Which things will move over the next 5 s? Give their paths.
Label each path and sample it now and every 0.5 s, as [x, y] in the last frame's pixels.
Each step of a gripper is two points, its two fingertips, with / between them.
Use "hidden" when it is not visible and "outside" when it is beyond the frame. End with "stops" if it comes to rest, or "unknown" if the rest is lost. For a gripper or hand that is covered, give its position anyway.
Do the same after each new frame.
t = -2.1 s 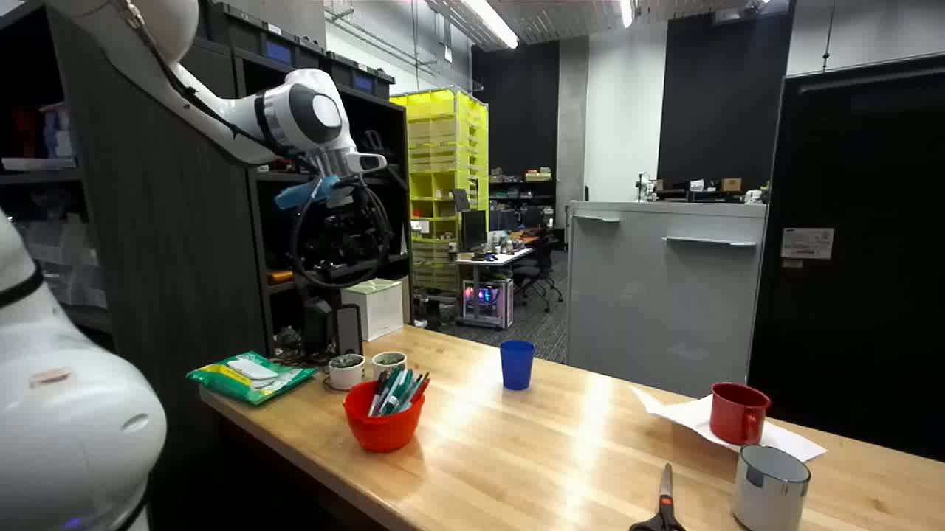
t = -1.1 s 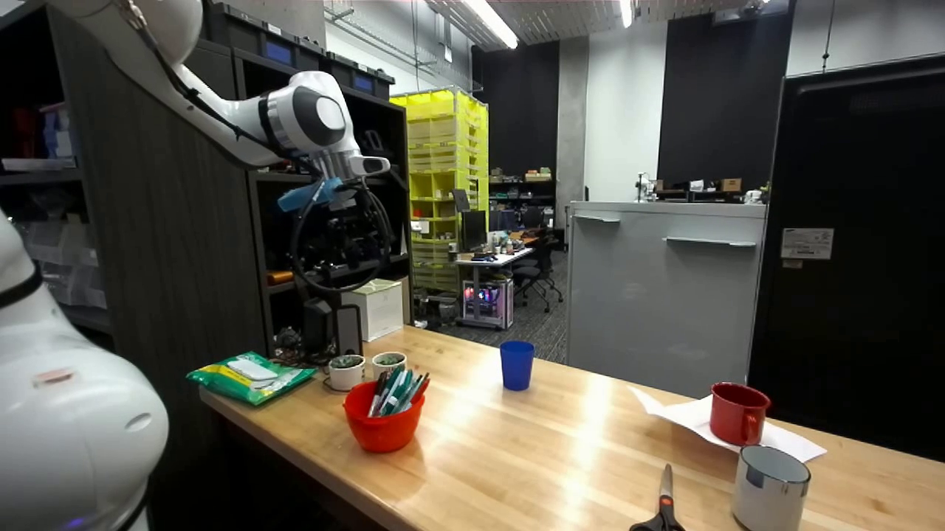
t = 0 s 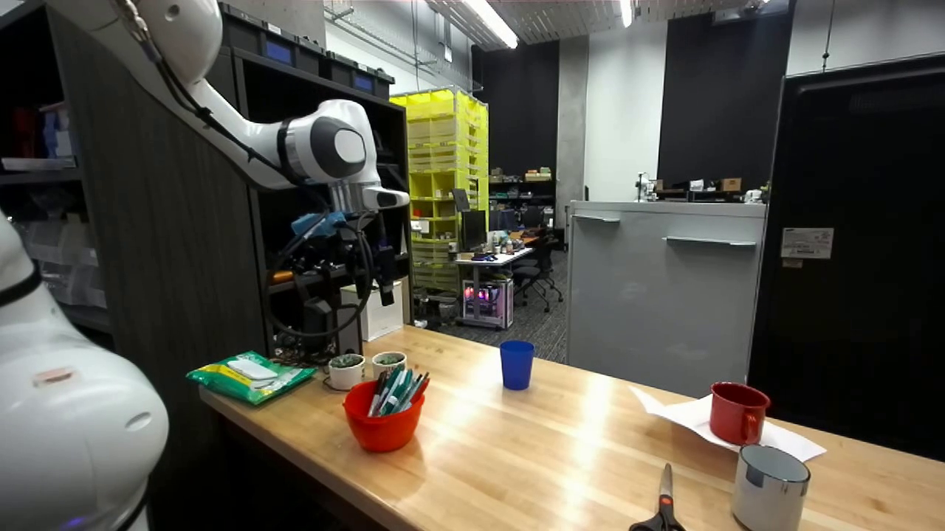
gripper: [389, 305]/[366, 299] [389, 325]/[369, 314] [397, 345]/[378, 331] [399, 353]/[382, 338] [402, 359]/[385, 343] [409, 386]/[393, 366] [405, 398]/[393, 375] [409, 402]/[398, 379] [408, 401]/[397, 380] [412, 404]/[400, 384] [413, 413]/[401, 393]

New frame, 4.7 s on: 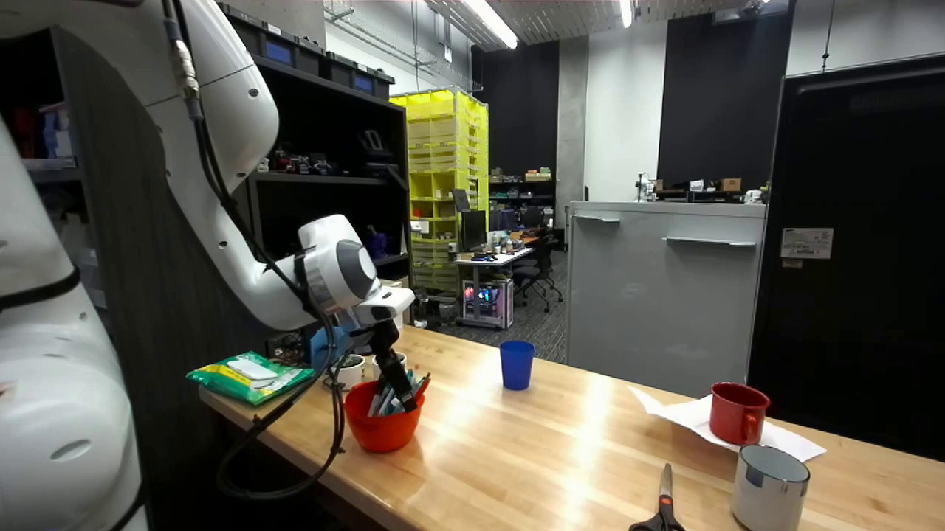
gripper: [414, 408]/[402, 389] [414, 412]/[403, 392] [416, 413]/[404, 395] [414, 417]/[403, 402] [410, 409]/[401, 402] [397, 400]/[384, 394] [392, 397]/[377, 384] [389, 401]/[373, 383] [402, 398]/[385, 379] [409, 401]/[392, 382] [409, 400]/[392, 381]

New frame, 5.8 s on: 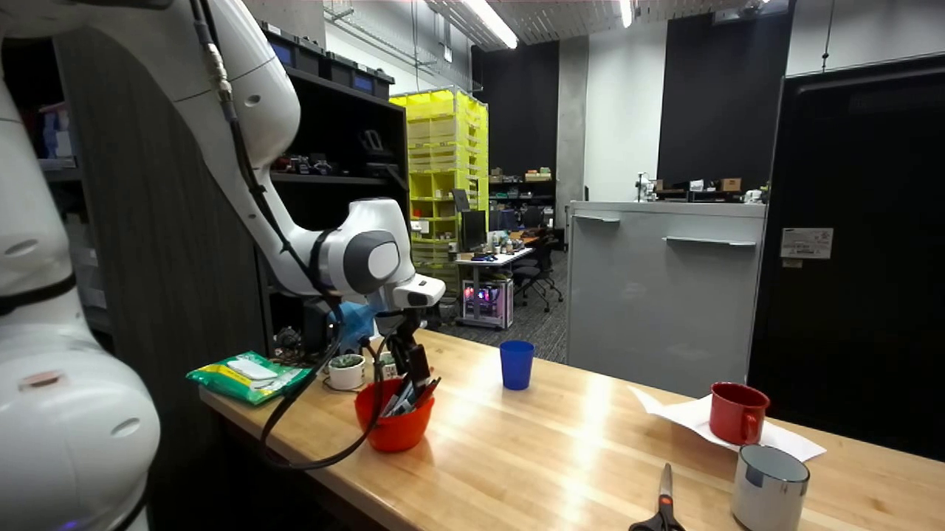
red plastic bowl: [394, 416] [405, 419] [408, 419] stops
gripper: [422, 395]/[404, 374] [425, 405]/[408, 383] [420, 405]/[403, 383] [416, 402]/[399, 382] [418, 404]/[401, 383] [423, 403]/[405, 381] [424, 407]/[407, 383] [423, 408]/[412, 393] [418, 404]/[414, 399] [418, 403]/[414, 398] [425, 382]/[420, 378]

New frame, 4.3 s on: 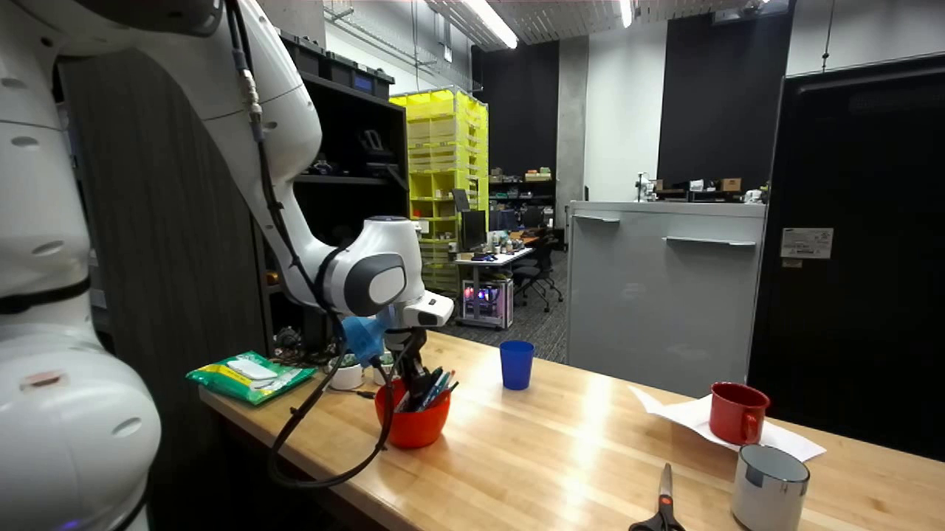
white marker with green cap: [411, 401] [411, 393] [414, 375] [418, 355] [426, 340] [439, 326] [466, 326] [500, 340] [514, 347] stops
gripper: [418, 404]/[413, 399] [421, 394]/[416, 390] [429, 367]/[424, 363] [433, 344]/[428, 340] [440, 325]/[435, 323] [451, 312]/[446, 310] [481, 311]/[476, 309] [528, 329]/[521, 326] stops

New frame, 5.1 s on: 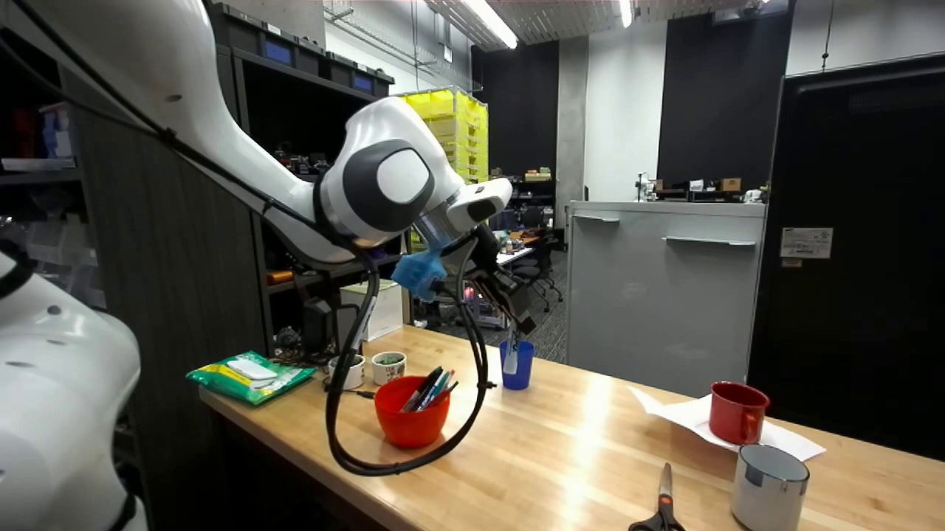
white marker with green cap: [514, 347] [530, 359] [548, 372] [549, 388] [559, 414] [567, 441] [570, 466] [573, 472] stops
gripper: [532, 332]/[525, 329] [551, 337]/[543, 334] [565, 360]/[557, 357] [564, 381]/[556, 377] [575, 399]/[567, 396] [586, 436]/[577, 431] [589, 461]/[579, 457] [594, 469]/[576, 462] [609, 462]/[569, 446] [622, 420]/[576, 407] [616, 380]/[568, 370]

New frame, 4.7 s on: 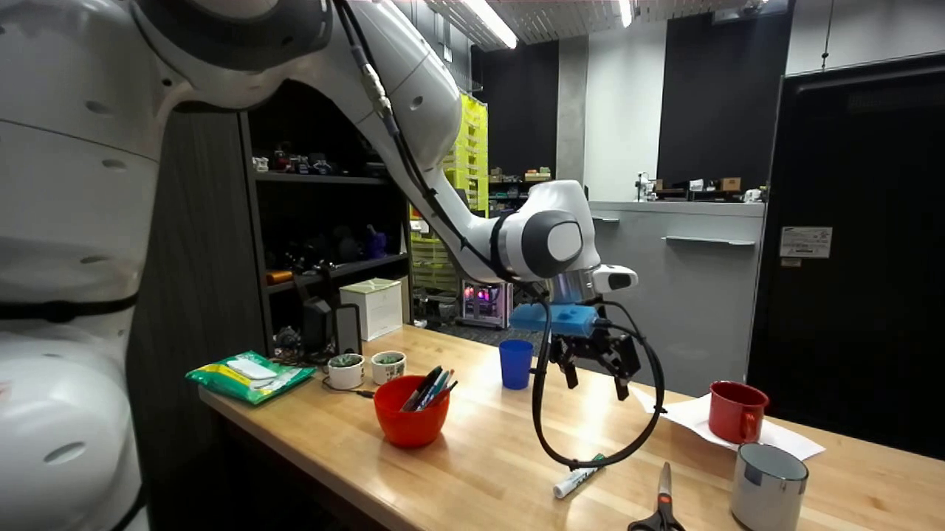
gripper: [623, 399]/[576, 389] [607, 367]/[559, 357] [591, 344]/[540, 335] [591, 347]/[539, 337] [591, 347]/[540, 337] [575, 351]/[526, 341] [537, 351]/[494, 343] [531, 347]/[493, 340] [533, 345]/[498, 339] [549, 339]/[515, 333] [560, 359]/[526, 352]

